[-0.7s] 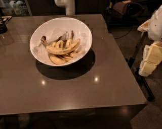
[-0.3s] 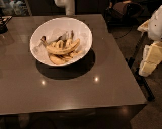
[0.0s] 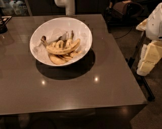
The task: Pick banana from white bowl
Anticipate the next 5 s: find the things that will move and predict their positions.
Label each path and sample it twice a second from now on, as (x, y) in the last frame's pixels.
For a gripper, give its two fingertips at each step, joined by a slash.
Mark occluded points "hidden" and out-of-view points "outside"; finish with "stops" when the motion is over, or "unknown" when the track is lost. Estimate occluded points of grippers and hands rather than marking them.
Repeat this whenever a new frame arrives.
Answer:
robot gripper with padded yellow fingers: (142, 74)/(137, 28) (128, 70)/(124, 27) (120, 67)/(115, 26) (114, 65)/(108, 24) (105, 61)/(97, 22) (97, 57)/(87, 20) (95, 57)/(85, 19) (87, 54)/(77, 20) (80, 52)/(70, 21) (75, 51)/(67, 25) (72, 49)/(65, 31)

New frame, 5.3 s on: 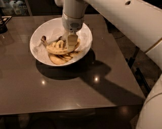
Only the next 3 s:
spotted yellow banana: (62, 49) (62, 49) (62, 49) (62, 49) (64, 47) (65, 45) (67, 42)
robot gripper with padded yellow fingers: (70, 50)/(64, 37) (69, 53)/(65, 40) (68, 54)/(65, 44) (68, 54)/(66, 46) (70, 53)/(67, 45) (72, 50)/(69, 42) (74, 48)/(71, 39)

